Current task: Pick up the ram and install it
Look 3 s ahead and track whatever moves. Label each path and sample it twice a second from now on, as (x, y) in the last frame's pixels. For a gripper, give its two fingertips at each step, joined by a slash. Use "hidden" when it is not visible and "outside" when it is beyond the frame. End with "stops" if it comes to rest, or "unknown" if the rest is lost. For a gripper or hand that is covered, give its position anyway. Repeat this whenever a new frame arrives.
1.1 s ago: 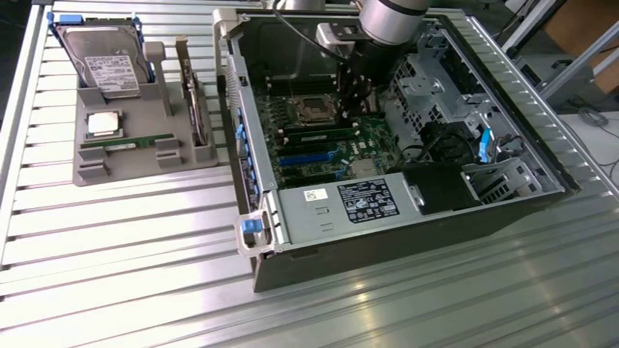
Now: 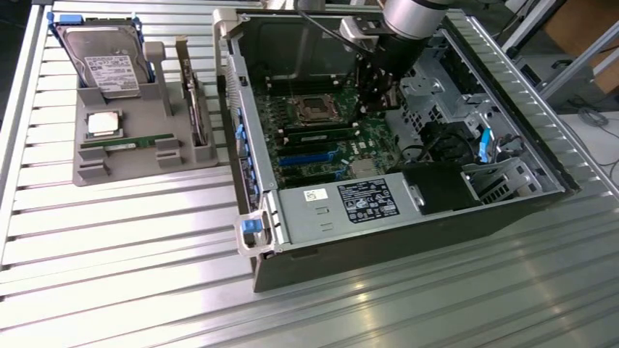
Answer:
robot gripper: (362, 112)/(366, 113) (368, 110)/(372, 111) (375, 107)/(379, 108) (381, 105)/(385, 106) (385, 101)/(389, 102) (389, 98)/(393, 99) (394, 95)/(398, 96)

